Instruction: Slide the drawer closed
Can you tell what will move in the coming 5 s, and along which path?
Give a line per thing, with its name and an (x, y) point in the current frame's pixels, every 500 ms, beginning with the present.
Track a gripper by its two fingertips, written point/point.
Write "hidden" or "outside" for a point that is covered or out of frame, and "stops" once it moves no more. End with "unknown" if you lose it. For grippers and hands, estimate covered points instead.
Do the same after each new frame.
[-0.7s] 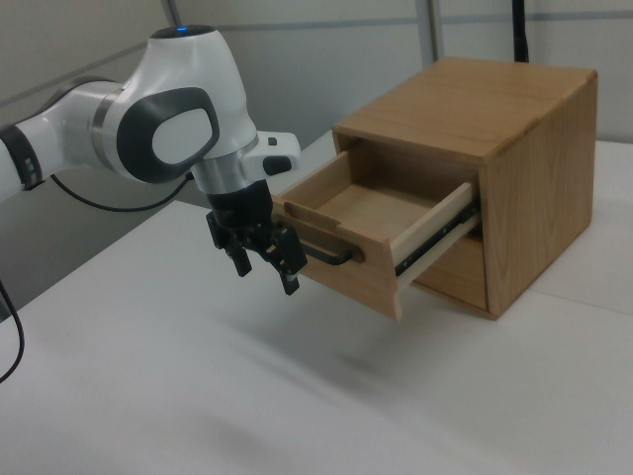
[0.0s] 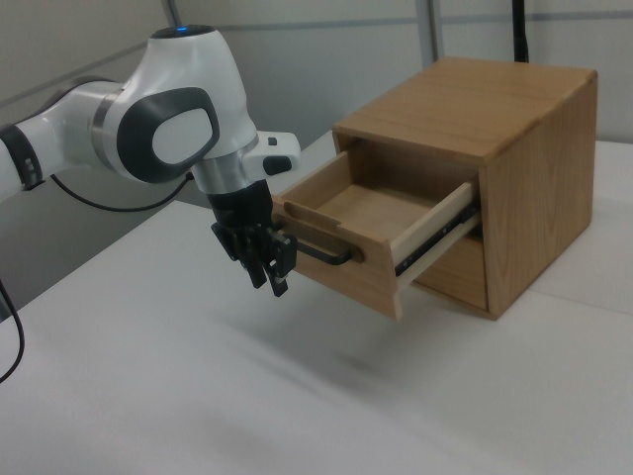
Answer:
wooden drawer with black handle: (374, 224) (375, 223) (376, 222) (385, 214) (401, 201) (414, 190) (422, 183) (430, 177) stops
gripper: (284, 292)/(263, 284) (285, 293)/(285, 293) (317, 294)/(317, 294) (339, 287)/(339, 286) (362, 259)/(361, 259) (383, 226)/(382, 226) (393, 196)/(392, 196) (404, 179)/(403, 179) (409, 183)/(409, 183) (370, 215)/(369, 215) (321, 251)/(321, 251)

